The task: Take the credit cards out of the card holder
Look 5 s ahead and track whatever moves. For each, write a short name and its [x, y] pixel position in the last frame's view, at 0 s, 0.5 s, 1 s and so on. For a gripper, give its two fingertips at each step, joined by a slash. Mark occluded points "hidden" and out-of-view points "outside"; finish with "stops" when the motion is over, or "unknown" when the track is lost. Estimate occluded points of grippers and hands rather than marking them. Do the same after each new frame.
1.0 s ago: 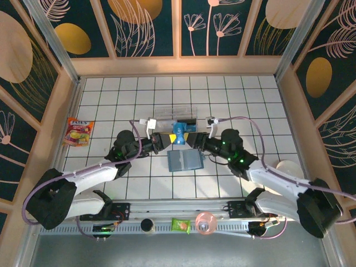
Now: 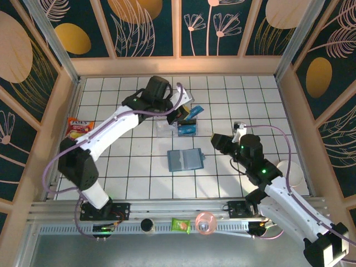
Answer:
blue credit card: [193, 113] [191, 126] [188, 127] [188, 128] stops
robot's left gripper: [188, 113]/[188, 113] [189, 126]/[189, 126] [186, 127]/[186, 127] [187, 126]/[187, 126] [186, 128]/[186, 128] [186, 128]/[186, 128] [185, 124]/[186, 129] [171, 91]/[184, 106] [123, 97]/[144, 99] [86, 121]/[106, 113] [90, 124]/[110, 118]
robot's right gripper: [213, 135]/[219, 136] [215, 138]/[222, 140] [217, 139]/[224, 141] [217, 139]/[224, 141] [218, 138]/[224, 141] [218, 139]/[224, 141] [218, 139]/[224, 141] [214, 137]/[226, 141] [219, 131]/[234, 138] [218, 130]/[233, 137] [220, 125]/[236, 132]

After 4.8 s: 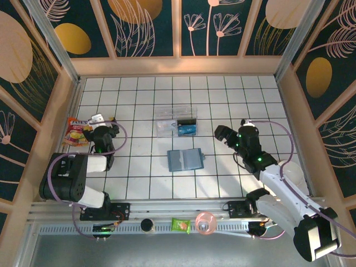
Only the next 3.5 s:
robot's right gripper: [219, 129]/[234, 137] [226, 120]/[243, 126] [243, 114]/[262, 121] [246, 116]/[264, 121] [244, 119]/[262, 123] stops

